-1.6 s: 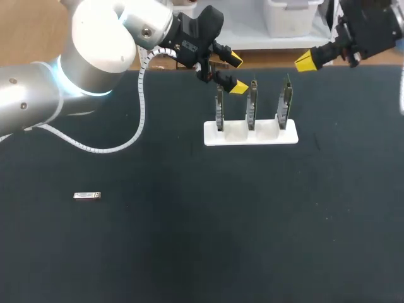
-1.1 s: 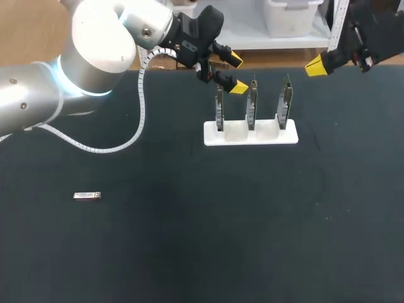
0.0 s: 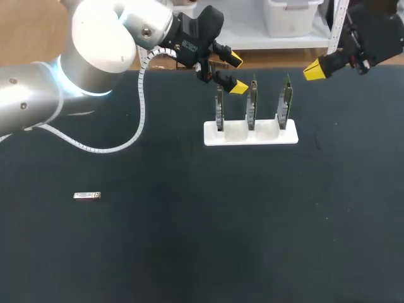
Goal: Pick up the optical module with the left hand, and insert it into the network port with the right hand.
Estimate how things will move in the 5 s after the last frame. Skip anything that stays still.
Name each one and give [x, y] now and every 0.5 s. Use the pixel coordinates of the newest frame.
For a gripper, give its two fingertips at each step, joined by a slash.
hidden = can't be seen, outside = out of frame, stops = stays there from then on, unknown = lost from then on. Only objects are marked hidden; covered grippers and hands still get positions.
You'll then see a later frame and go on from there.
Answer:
robot's left gripper: [240, 65]/[244, 88] [240, 65]/[244, 88] [240, 65]/[244, 88] [240, 65]/[244, 88] [240, 65]/[244, 88] [244, 47]/[248, 75] [217, 26]/[222, 58] [162, 31]/[172, 65] [151, 39]/[164, 73] [144, 38]/[155, 73] [102, 58]/[112, 93]
robot's right gripper: [306, 75]/[306, 75] [306, 74]/[306, 74] [307, 74]/[307, 74] [307, 81]/[304, 68] [308, 85]/[303, 64] stops

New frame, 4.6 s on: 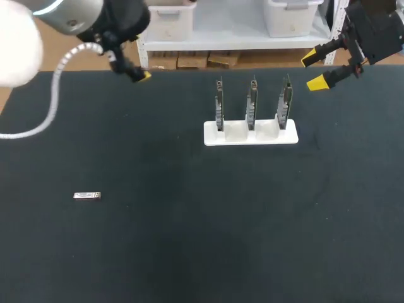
robot's left gripper: [133, 41]/[143, 76] [97, 64]/[107, 99] [91, 68]/[103, 102] [92, 83]/[100, 117] [59, 115]/[68, 149] [49, 160]/[50, 196] [55, 172]/[55, 208] [66, 179]/[63, 215] [71, 179]/[67, 214] [76, 183]/[73, 217] [76, 182]/[75, 216]

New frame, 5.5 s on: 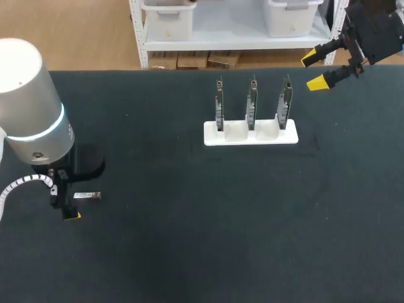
small silver optical module: [87, 196] [87, 196] [87, 196] [87, 196] [87, 196] [88, 175] [89, 150] [78, 123] [78, 92] [109, 63] [143, 45]
robot's left gripper: [77, 181]/[76, 215] [78, 182]/[77, 215] [79, 181]/[78, 214] [79, 183]/[77, 216] [78, 184]/[78, 215] [77, 193]/[77, 200] [80, 169]/[80, 174] [65, 115]/[66, 119] [59, 115]/[59, 119] [122, 67]/[122, 72] [144, 57]/[143, 61]

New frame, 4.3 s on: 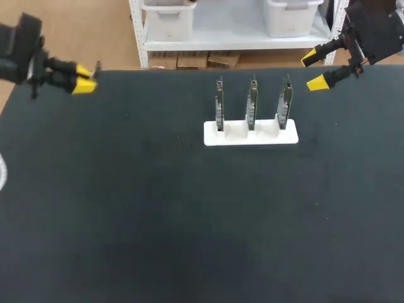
small silver optical module: [96, 71] [129, 52] [164, 36] [201, 22] [220, 16] [239, 11] [238, 12] [239, 9] [251, 10] [270, 20] [281, 29]
robot's left gripper: [93, 81]/[93, 86] [148, 57]/[147, 62] [141, 58]/[141, 62] [203, 34]/[203, 39] [264, 25]/[263, 29] [253, 15]/[253, 19] [233, 26]/[234, 30] [231, 26]/[232, 30] [253, 23]/[254, 26] [267, 38]/[268, 41] [276, 43]/[278, 46]

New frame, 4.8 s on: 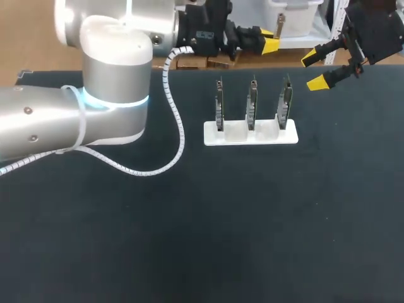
small silver optical module: [279, 26] [283, 35] [288, 43] [292, 47] [297, 51] [300, 56] [299, 59] stops
robot's left gripper: [275, 41]/[277, 44] [279, 51]/[281, 53] [285, 58]/[287, 60] [286, 60]/[287, 63] [295, 63]/[296, 66] [296, 71]/[297, 73] [294, 72]/[295, 75] stops

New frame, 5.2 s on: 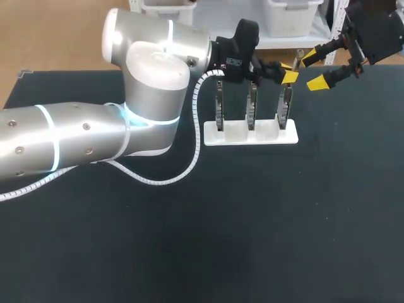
robot's right gripper: [309, 85]/[303, 64] [318, 77]/[314, 54] [312, 72]/[306, 47] [313, 69]/[304, 45] [308, 69]/[298, 45] [307, 71]/[295, 47] [303, 68]/[292, 44] [301, 66]/[289, 43] [300, 66]/[289, 43] [297, 61]/[291, 49] [295, 58]/[293, 54]

